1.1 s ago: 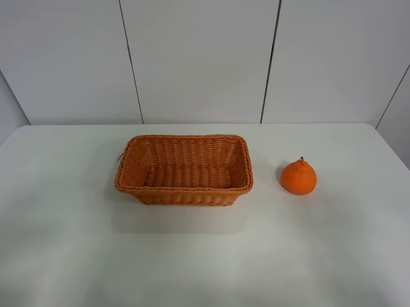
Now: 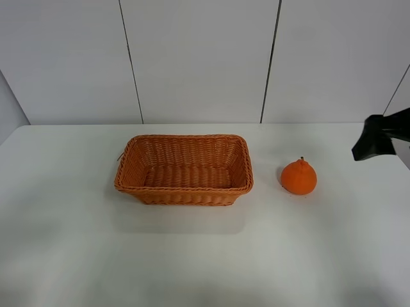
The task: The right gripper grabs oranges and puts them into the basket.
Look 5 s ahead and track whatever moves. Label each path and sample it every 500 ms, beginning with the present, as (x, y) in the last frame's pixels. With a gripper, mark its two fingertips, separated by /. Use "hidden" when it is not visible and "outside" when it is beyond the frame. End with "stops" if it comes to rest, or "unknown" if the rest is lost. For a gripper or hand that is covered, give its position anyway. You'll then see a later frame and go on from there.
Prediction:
orange with stem: (299, 177) (299, 177) (299, 177) (298, 178) (302, 169) (315, 139) (283, 138) (234, 149) (192, 161) (191, 167) (191, 168)
right black gripper: (356, 159)/(394, 153) (326, 162)/(364, 158) (296, 165)/(334, 162) (288, 174)/(321, 169) (292, 171)/(320, 164) (308, 139)/(334, 130) (276, 139)/(301, 129) (226, 150)/(249, 140) (181, 161)/(207, 149) (178, 130)/(214, 114) (222, 103)/(259, 94)

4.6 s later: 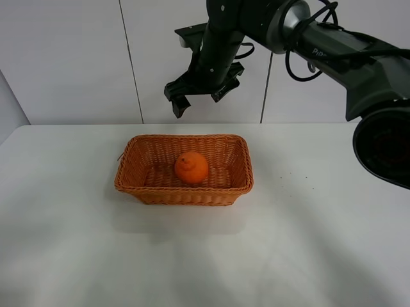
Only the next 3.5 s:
right black gripper: (178, 118)/(216, 101) (238, 98)/(275, 92) (275, 97)/(314, 94) (302, 97)/(341, 96) outside outside outside outside

